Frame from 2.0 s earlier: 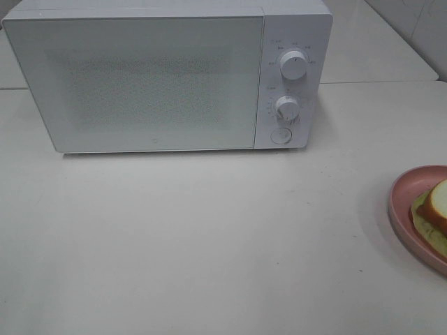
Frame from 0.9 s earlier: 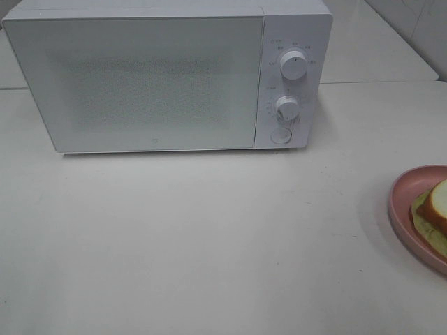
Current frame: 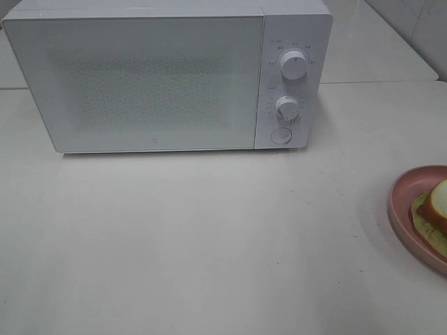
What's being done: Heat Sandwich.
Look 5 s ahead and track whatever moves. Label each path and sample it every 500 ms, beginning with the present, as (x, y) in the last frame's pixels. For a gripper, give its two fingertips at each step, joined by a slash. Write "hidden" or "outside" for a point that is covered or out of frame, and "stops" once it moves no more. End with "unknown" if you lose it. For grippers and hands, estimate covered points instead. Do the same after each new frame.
black robot gripper: outside (419, 53)/(424, 38) (385, 95)/(392, 67) (348, 135)/(358, 99) (308, 173)/(321, 136) (293, 178)/(307, 147) (307, 159)/(317, 140) (326, 160)/(329, 143) (329, 166)/(330, 153) (317, 179)/(317, 166) (296, 168)/(296, 159)

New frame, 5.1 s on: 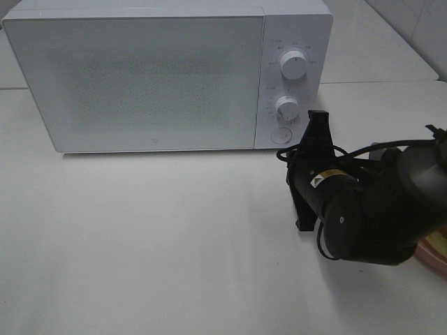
white microwave door: (142, 85) (142, 85) (142, 85) (142, 85) (142, 85) (136, 97) (115, 126) (81, 154) (77, 158) stops
black robot gripper: (292, 165)/(292, 156) (286, 148)/(286, 142) (283, 143)/(283, 137) (281, 141)/(281, 136) (280, 139)/(280, 134) (280, 137)/(280, 132) (279, 137)/(279, 132) (279, 137)/(279, 132) (278, 147)/(277, 131) (278, 164)/(273, 130) (277, 180)/(270, 130)

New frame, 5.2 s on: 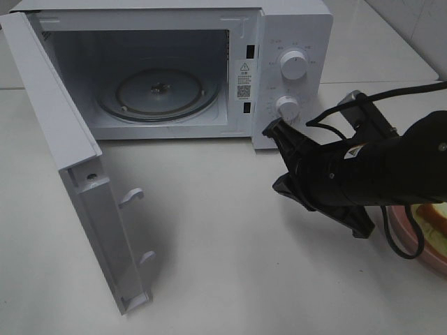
black robot gripper: (277, 187)/(268, 130) (289, 197)/(303, 183) (303, 198)/(332, 219) (323, 173)/(341, 199) (343, 199)/(364, 205) (363, 225)/(387, 211) (379, 247)/(405, 218) (380, 255)/(407, 224) (380, 263)/(408, 230) (380, 269)/(410, 234) (379, 265)/(411, 234)

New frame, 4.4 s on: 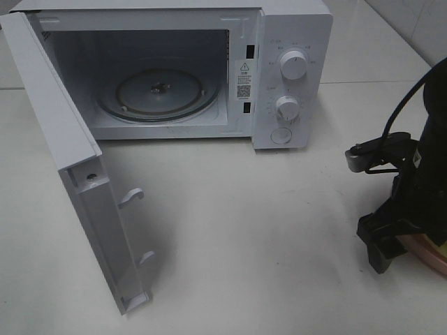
pink plate with sandwich: (446, 218) (446, 218) (446, 218) (446, 218) (446, 217) (446, 213) (446, 208) (442, 200) (426, 184) (396, 169) (370, 166)
black robot gripper: (380, 269)/(409, 234) (379, 266)/(410, 234) (380, 268)/(412, 236) (391, 262)/(415, 238) (409, 251)/(420, 238) (414, 246)/(422, 235) (416, 243)/(423, 232) (417, 238)/(423, 226) (415, 225)/(421, 212) (410, 211)/(415, 197) (403, 209)/(408, 193)

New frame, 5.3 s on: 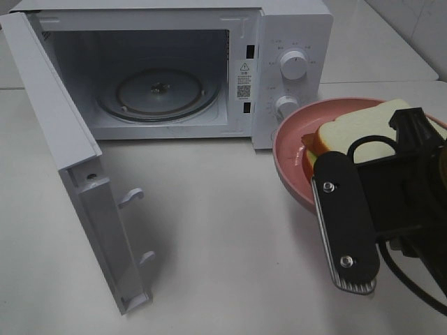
pink plate with sandwich: (361, 165) (336, 169) (289, 172) (277, 162) (274, 156) (248, 149) (222, 142) (188, 132) (163, 121) (152, 111) (149, 94)
black robot gripper: (398, 207)/(404, 192) (384, 209)/(388, 193) (350, 212)/(354, 196) (339, 197)/(342, 182) (333, 187)/(336, 173) (304, 178)/(307, 165) (275, 169)/(277, 156) (238, 156)/(241, 143) (210, 143)/(212, 131) (194, 131)/(197, 120) (182, 116)/(185, 106)

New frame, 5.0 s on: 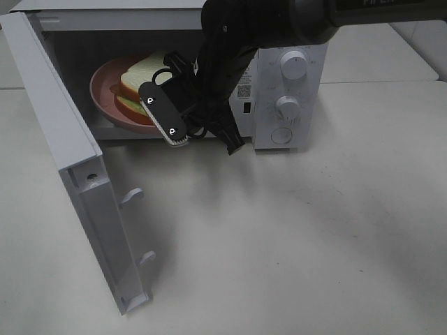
pink plate with sandwich: (149, 94) (147, 86) (153, 87) (158, 88) stops
black robot gripper: (182, 116)/(185, 106) (172, 108)/(175, 99) (171, 109)/(174, 100) (171, 111)/(174, 101) (175, 125)/(170, 78) (188, 134)/(182, 55) (207, 139)/(205, 42) (229, 142)/(243, 30) (261, 153)/(303, 29) (305, 171)/(384, 49) (365, 181)/(442, 77)

